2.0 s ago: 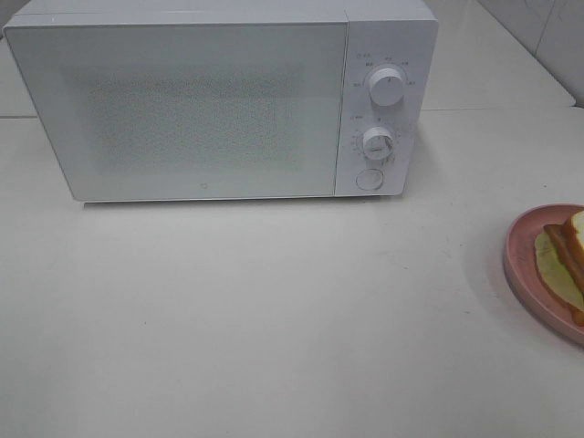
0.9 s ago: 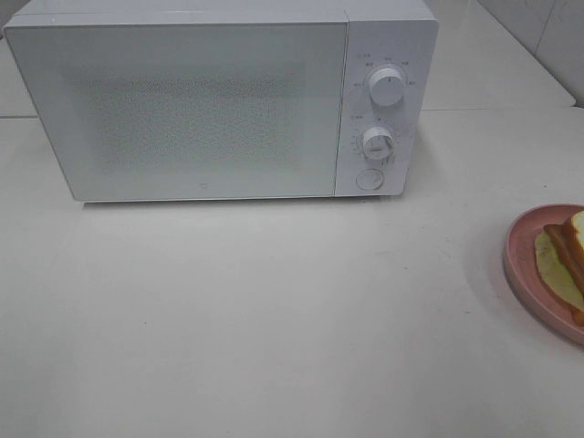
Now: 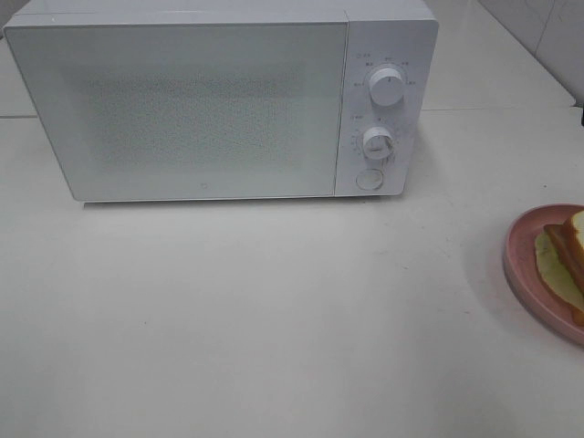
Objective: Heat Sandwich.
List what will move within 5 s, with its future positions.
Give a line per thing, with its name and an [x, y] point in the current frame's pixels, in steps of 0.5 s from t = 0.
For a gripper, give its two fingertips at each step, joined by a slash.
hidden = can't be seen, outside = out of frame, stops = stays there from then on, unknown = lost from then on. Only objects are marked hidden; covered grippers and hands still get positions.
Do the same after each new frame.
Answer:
black robot gripper: outside [544, 120]/[547, 104] [459, 166]/[462, 139] [398, 192]/[401, 172] [368, 208]/[373, 194] [375, 198]/[382, 189] [393, 188]/[398, 188] [402, 189]/[404, 198] [415, 192]/[417, 203] [399, 191]/[401, 201] [383, 180]/[384, 190]

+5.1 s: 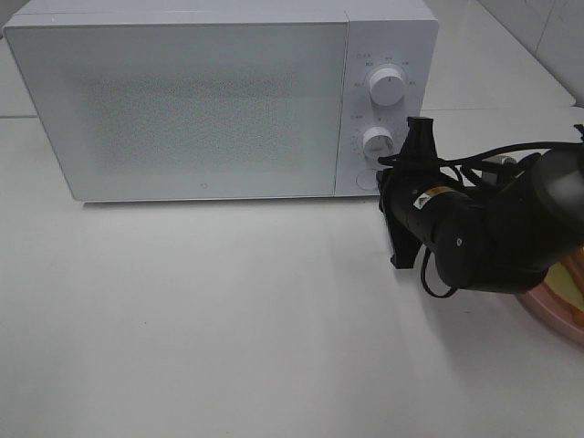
white microwave door: [190, 111] [190, 111] [190, 111] [189, 113] [178, 132] [137, 183] [99, 210] stops
black robot gripper: [380, 178]/[381, 187] [368, 178]/[370, 185] [368, 177]/[370, 184] [367, 176]/[369, 183] [365, 174]/[367, 182] [365, 174]/[366, 181] [367, 173]/[369, 181] [362, 184]/[364, 193] [349, 206]/[353, 213] [351, 242]/[359, 246] [389, 288]/[399, 289]

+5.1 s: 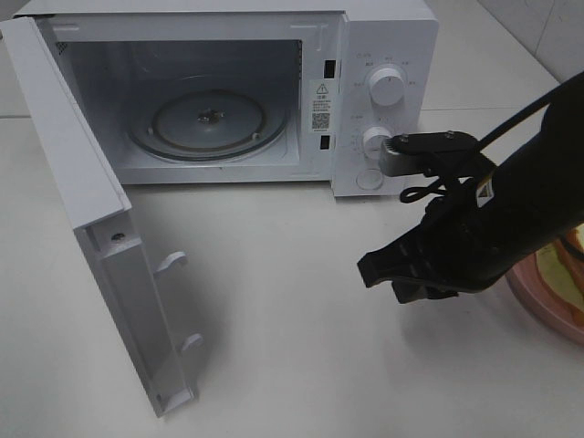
black robot gripper: [398, 297]/[409, 297] [451, 290]/[481, 284] [477, 285]/[522, 277] [483, 288]/[533, 277] [485, 293]/[538, 278] [476, 298]/[532, 280] [476, 312]/[536, 289] [486, 313]/[536, 292] [503, 306]/[532, 291] [524, 300]/[538, 289] [544, 299]/[554, 289]

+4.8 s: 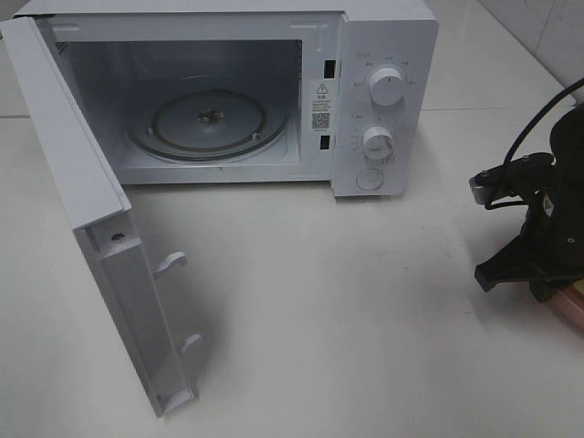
pink plate with sandwich: [582, 270] [582, 267] [582, 263] [576, 260] [539, 258] [502, 255] [447, 251] [409, 241] [385, 234] [375, 217] [363, 206]
black robot gripper: [540, 298]/[550, 288] [549, 301]/[558, 290] [553, 306]/[561, 295] [552, 311]/[559, 299] [531, 313]/[535, 300] [509, 315]/[511, 301] [470, 306]/[472, 292] [442, 298]/[444, 283] [429, 289]/[429, 274] [428, 266]/[428, 251] [424, 248]/[425, 234]

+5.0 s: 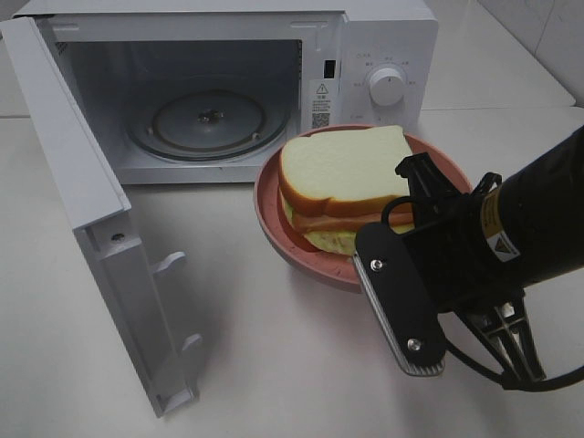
pink plate with sandwich: [363, 206] [365, 210] [349, 214] [312, 204] [263, 191] [238, 173] [220, 158] [209, 154] [193, 150] [184, 130] [193, 120]
black robot gripper: [424, 248]/[425, 234] [430, 249]/[431, 235] [415, 252]/[416, 237] [378, 243]/[379, 228] [324, 227]/[325, 213] [291, 205]/[292, 192] [270, 187]/[271, 175] [256, 182]/[257, 171] [233, 175]/[234, 164] [214, 155]/[215, 144] [214, 148]/[214, 137]

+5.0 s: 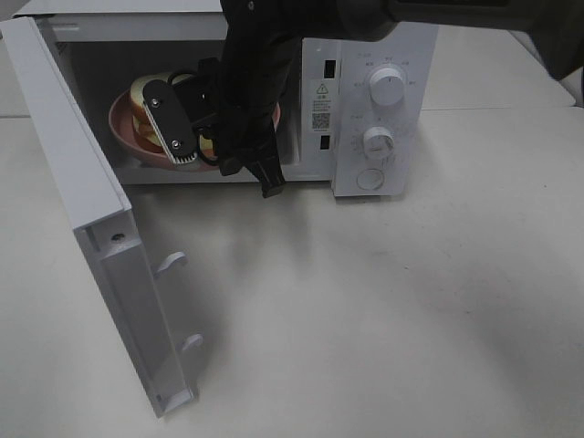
black robot gripper: [214, 148]/[214, 137] [203, 142]/[204, 131] [199, 142]/[200, 130] [204, 150]/[204, 135] [212, 161]/[210, 130] [226, 173]/[223, 130] [249, 188]/[246, 140] [271, 203]/[269, 149] [299, 221]/[299, 165] [343, 241]/[356, 177] [398, 255]/[438, 177]

